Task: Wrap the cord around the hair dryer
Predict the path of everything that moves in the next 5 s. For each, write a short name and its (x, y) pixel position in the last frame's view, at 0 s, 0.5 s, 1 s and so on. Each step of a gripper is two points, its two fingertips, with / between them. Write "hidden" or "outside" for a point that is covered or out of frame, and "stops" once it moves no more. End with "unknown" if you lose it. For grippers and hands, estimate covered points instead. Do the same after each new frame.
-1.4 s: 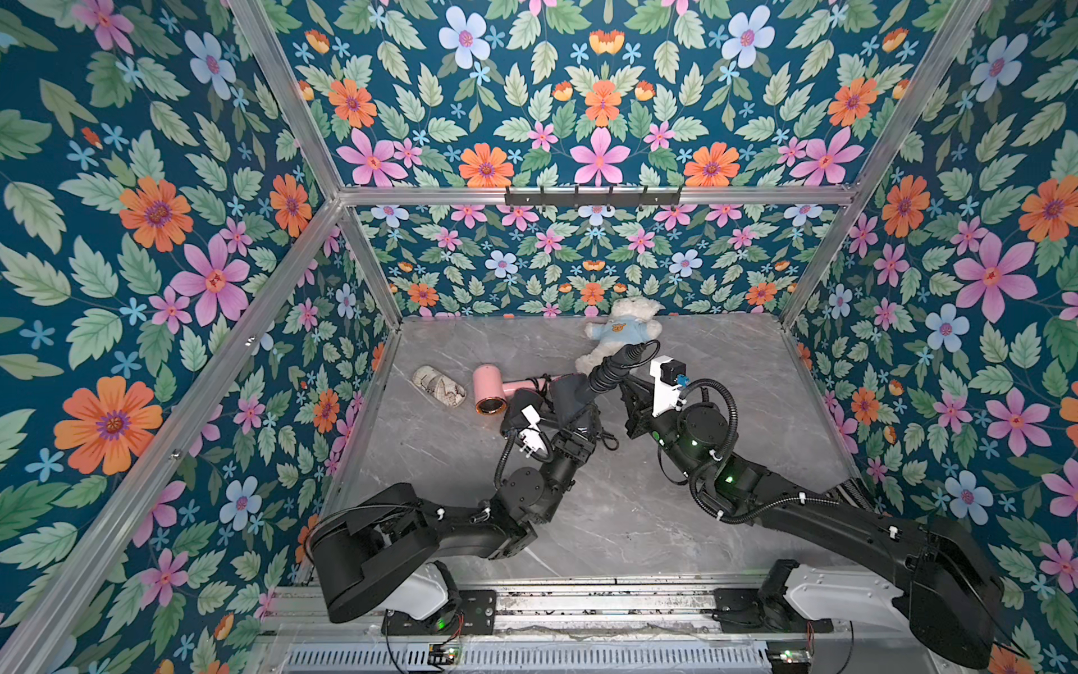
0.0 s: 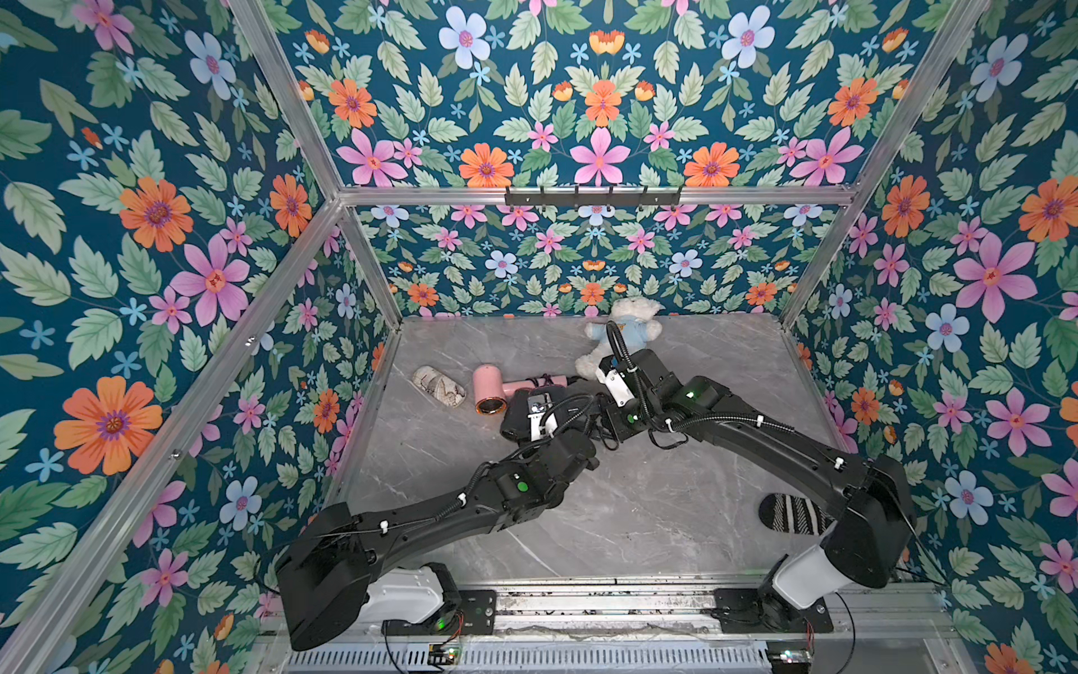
black hair dryer with cord: (593, 409) (606, 441) (617, 462) stops
robot's left gripper: (538, 428)/(571, 423) (550, 459)/(581, 459) (567, 474)/(597, 476) (570, 477)/(600, 480) (570, 468)/(611, 478) (517, 417)/(561, 423) (415, 435)/(459, 424) (412, 422)/(454, 410) (406, 415)/(447, 402) (413, 412)/(454, 401) (414, 418)/(455, 408)
robot's right gripper: (603, 422)/(607, 420) (612, 457)/(617, 456) (629, 477)/(633, 476) (627, 483)/(638, 482) (627, 471)/(645, 470) (666, 421)/(702, 422) (720, 407)/(761, 411) stops

